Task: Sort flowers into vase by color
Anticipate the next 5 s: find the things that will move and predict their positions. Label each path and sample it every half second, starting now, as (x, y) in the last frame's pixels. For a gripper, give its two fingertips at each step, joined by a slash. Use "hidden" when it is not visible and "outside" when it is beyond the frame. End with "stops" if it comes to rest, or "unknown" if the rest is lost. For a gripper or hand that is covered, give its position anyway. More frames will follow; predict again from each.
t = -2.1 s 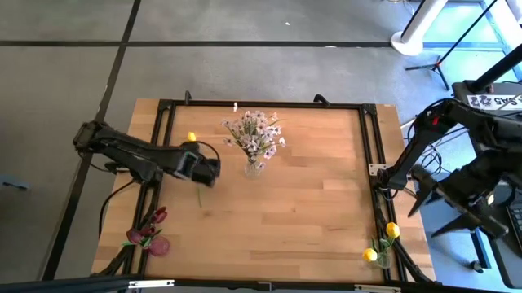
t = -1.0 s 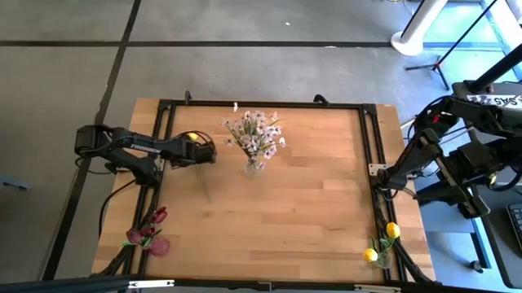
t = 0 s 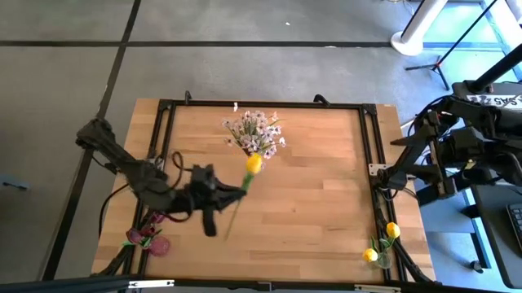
yellow tulip with green stem: (245, 189) (291, 195) (301, 195) (307, 194) (395, 244) (413, 259) (407, 261) (399, 265) (393, 271) stops
robot's left gripper: (245, 190)/(245, 191) (294, 200)/(294, 200) (300, 204)/(300, 204) (293, 193)/(293, 199) (265, 189)/(265, 200) (262, 199)/(261, 210) (261, 201)/(260, 212) (259, 198)/(258, 208) (266, 179)/(266, 188) (222, 149)/(221, 156) (197, 145)/(195, 153)
robot's right gripper: (393, 166)/(389, 145) (343, 195)/(344, 175) (299, 199)/(297, 182) (298, 194)/(298, 193) (390, 254)/(390, 254) (410, 264)/(410, 264) (401, 269)/(401, 269) (411, 275)/(400, 262) (377, 244)/(364, 226) (312, 158)/(309, 144) (318, 109)/(318, 108)

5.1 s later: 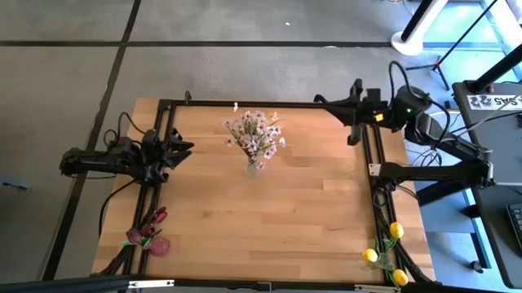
robot's left gripper: (194, 146)/(192, 153) (195, 148)/(194, 155) (205, 159)/(205, 167) (208, 163)/(207, 170) stops
robot's right gripper: (322, 106)/(322, 105) (319, 118)/(320, 117) (310, 131)/(310, 130) (318, 139)/(318, 138) (325, 146)/(325, 145) (325, 153)/(325, 151) (325, 153)/(325, 152) (323, 164)/(323, 163) stops

